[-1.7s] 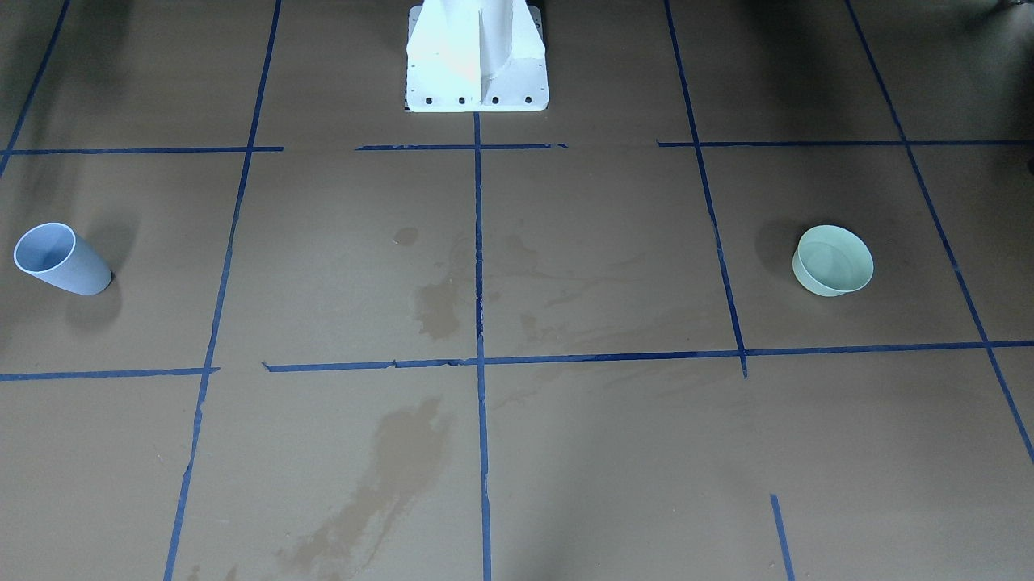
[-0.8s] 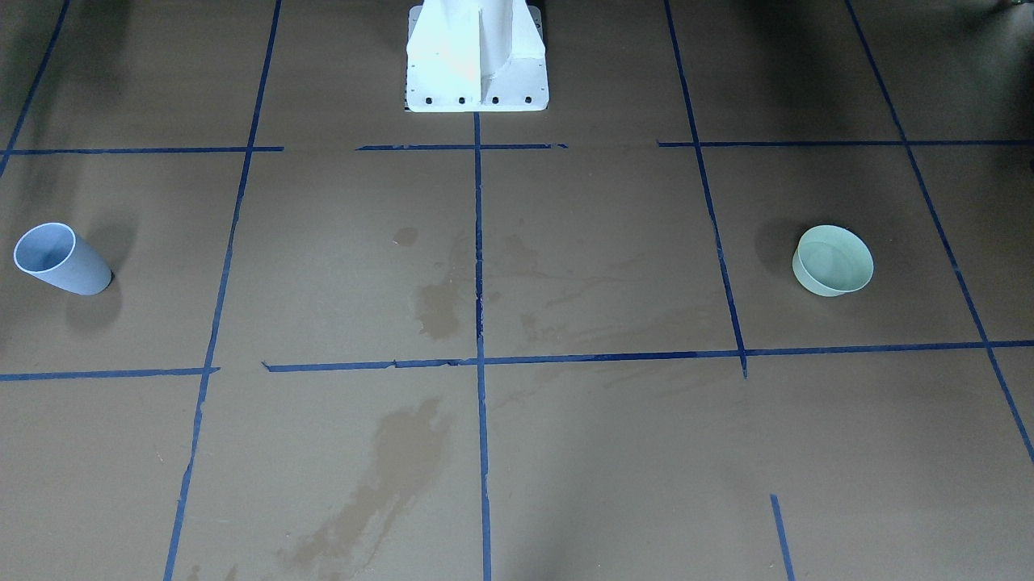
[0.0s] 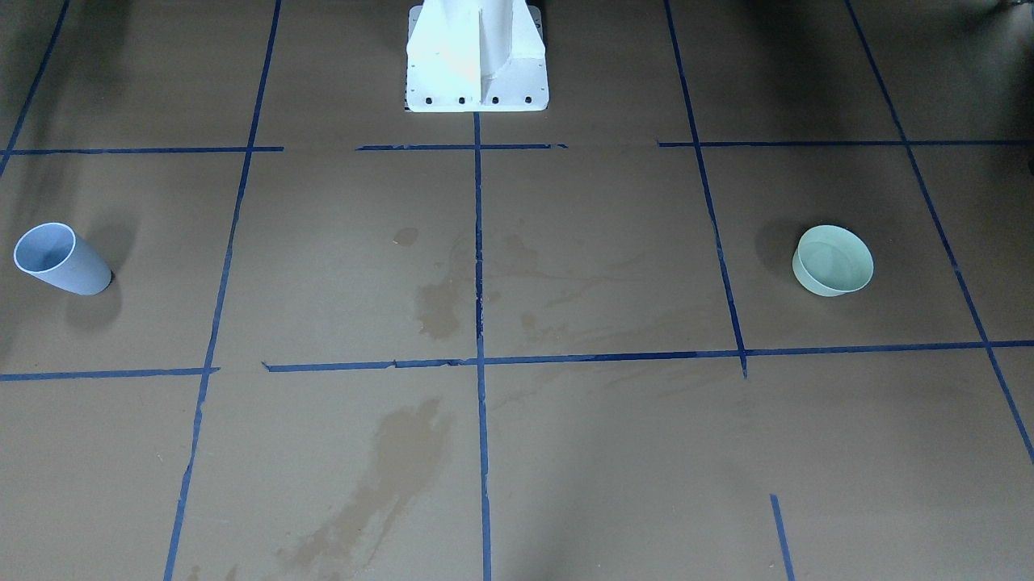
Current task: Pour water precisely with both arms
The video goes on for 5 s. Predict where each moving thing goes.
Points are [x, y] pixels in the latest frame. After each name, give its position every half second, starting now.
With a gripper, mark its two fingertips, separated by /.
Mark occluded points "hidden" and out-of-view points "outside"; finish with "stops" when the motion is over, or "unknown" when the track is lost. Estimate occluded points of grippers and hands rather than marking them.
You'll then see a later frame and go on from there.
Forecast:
pale green bowl: [832, 260] [832, 260] [832, 260] [832, 260] [832, 260] [832, 260] [832, 260] [829, 260] [794, 258] [697, 252] [600, 246]
robot's left gripper: outside outside/[1030, 175] outside/[993, 187] [994, 211]/[941, 210] [932, 237]/[884, 237] [904, 248]/[858, 250] [886, 254]/[842, 255] [868, 256]/[843, 256] [841, 260]/[839, 260] [767, 251]/[765, 251] [643, 244]/[642, 244]

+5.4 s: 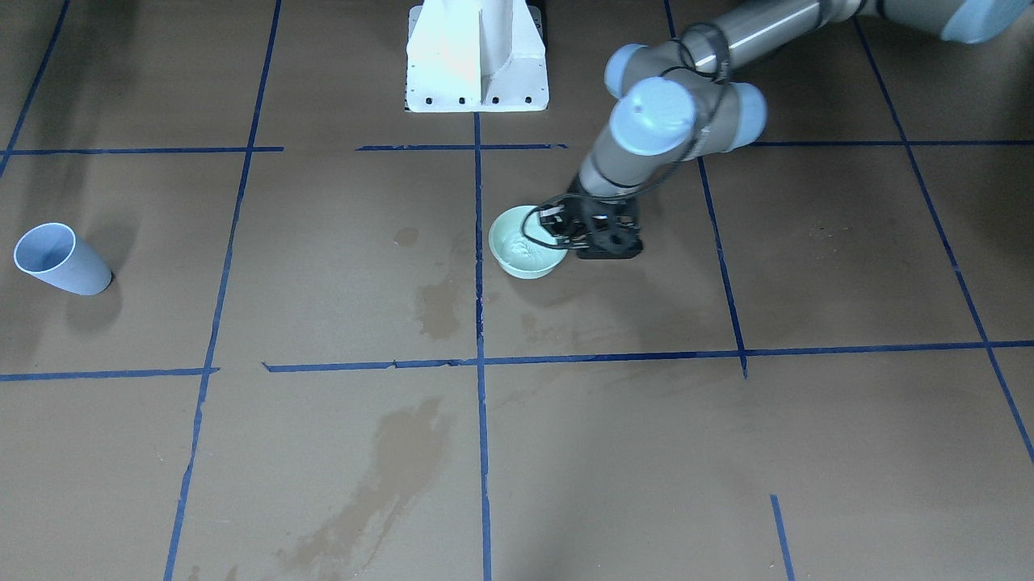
pale green bowl: [527, 242] [492, 246] [477, 249] stops
robot's left gripper: [562, 241]/[560, 241] [520, 244]/[518, 244] [512, 244]/[508, 244] [536, 239]/[490, 238] [577, 221]/[523, 219] [602, 215]/[548, 214] [611, 215]/[557, 214] stops
robot's right gripper: outside outside outside outside outside [48, 177]/outside [58, 185]/outside [63, 195]/[0, 213] [73, 206]/[11, 220] [89, 216]/[26, 227] [91, 227]/[27, 236]

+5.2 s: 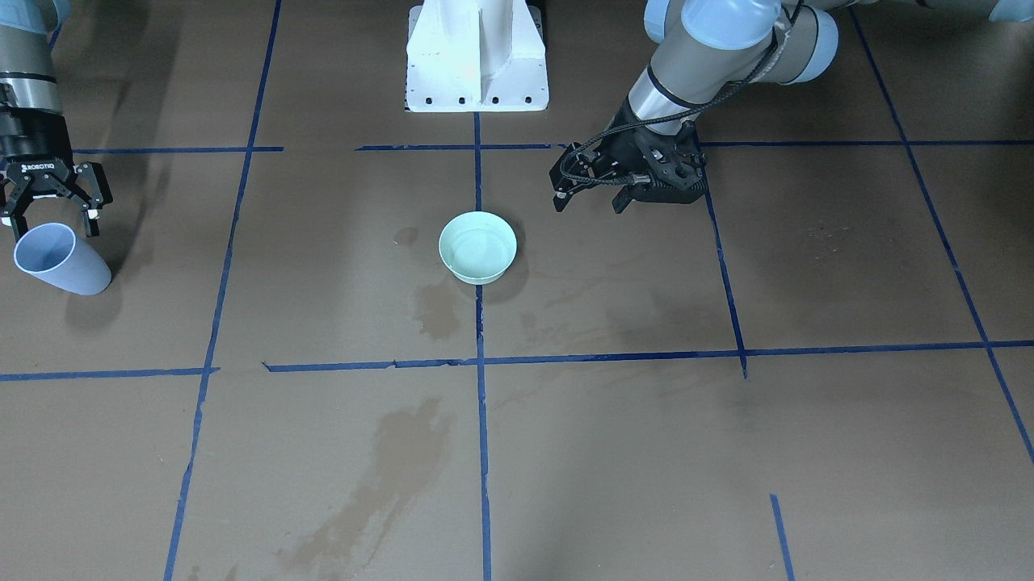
light blue cup: [63, 260] [63, 260] [63, 260] [63, 260] [64, 260] [64, 260] [63, 260] [61, 260] [88, 268] [163, 263] [269, 251]
robot's right gripper: [92, 236]/[27, 243] [94, 243]/[29, 248] [97, 253]/[33, 258] [108, 257]/[44, 263] [111, 260]/[46, 266] [111, 261]/[46, 267] [101, 265]/[35, 270] [96, 269]/[32, 273] [110, 277]/[53, 282] [207, 283]/[146, 290] [306, 262]/[245, 267]

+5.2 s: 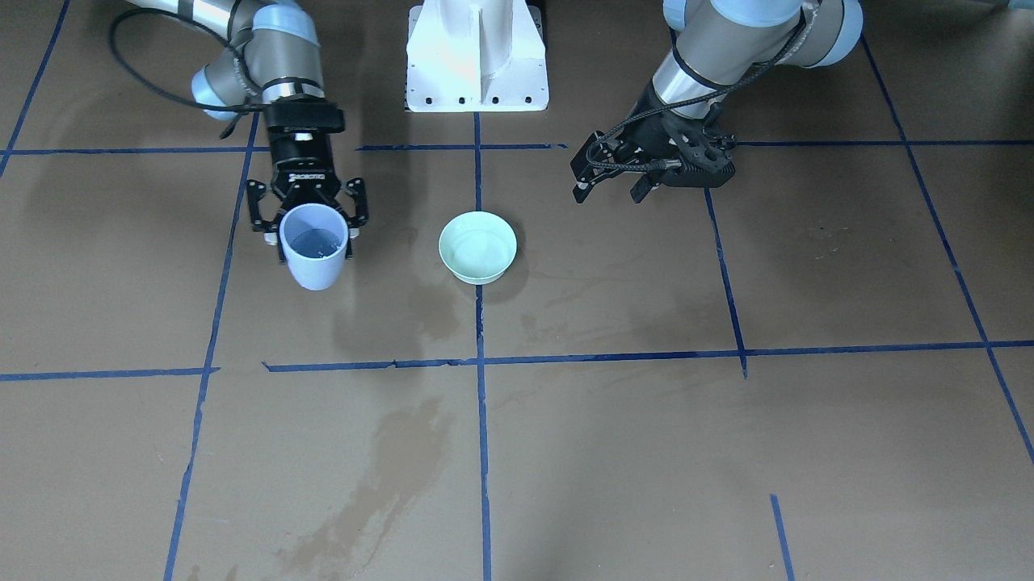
light blue cup: [313, 245] [352, 231] [390, 216] [405, 218] [407, 227] [407, 228] [407, 228] [407, 228] [406, 228] [409, 225] [421, 214]
robot's right gripper: [346, 252]/[287, 257] [406, 226]/[353, 230] [430, 217]/[382, 215] [428, 228]/[384, 225] [434, 233]/[397, 228] [429, 236]/[402, 228] [426, 236]/[406, 225] [423, 236]/[408, 224] [422, 235]/[410, 223] [423, 232]/[413, 219] [439, 222]/[416, 210]

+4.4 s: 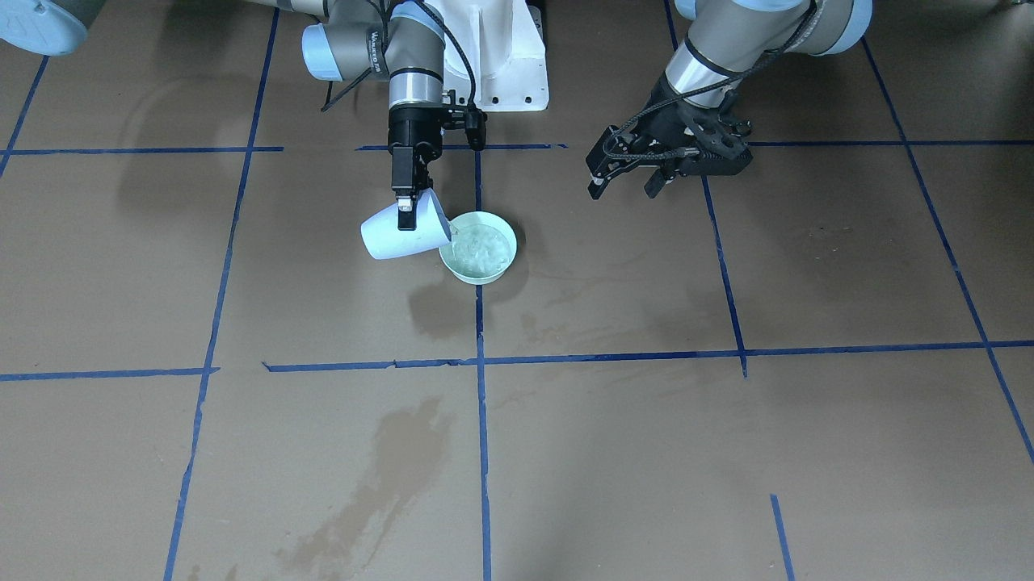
light blue cup: [406, 228] [418, 217] [426, 207] [399, 209] [349, 220] [285, 238] [203, 248] [126, 254] [92, 262] [58, 270] [45, 277]
robot's right gripper: [421, 234]/[412, 221] [434, 225]/[416, 213] [449, 214]/[413, 205] [443, 211]/[393, 207] [381, 229]/[327, 226] [324, 253]/[267, 248] [242, 259]/[186, 258] [152, 267]/[94, 264] [97, 279]/[40, 278] [83, 284]/[26, 283] [68, 292]/[12, 289]

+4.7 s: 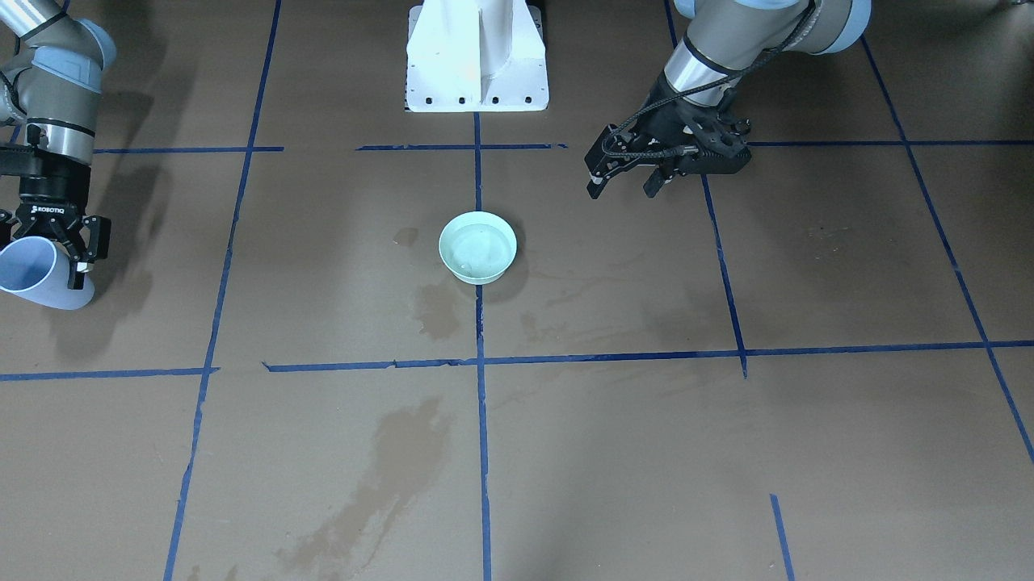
robot's left gripper: [644, 194]/[592, 195] [645, 194]/[593, 195] [648, 193]/[596, 194] [648, 192]/[596, 193] [648, 193]/[596, 194] [648, 193]/[596, 194] [648, 193]/[596, 195] [648, 193]/[596, 194] [645, 194]/[593, 196] [621, 195]/[569, 196] [576, 210]/[523, 215]
robot's right gripper: [75, 288]/[19, 286] [67, 293]/[11, 290] [79, 303]/[25, 300] [79, 306]/[23, 302] [78, 300]/[15, 297] [74, 297]/[9, 295] [61, 295]/outside [44, 292]/outside [21, 298]/outside outside outside

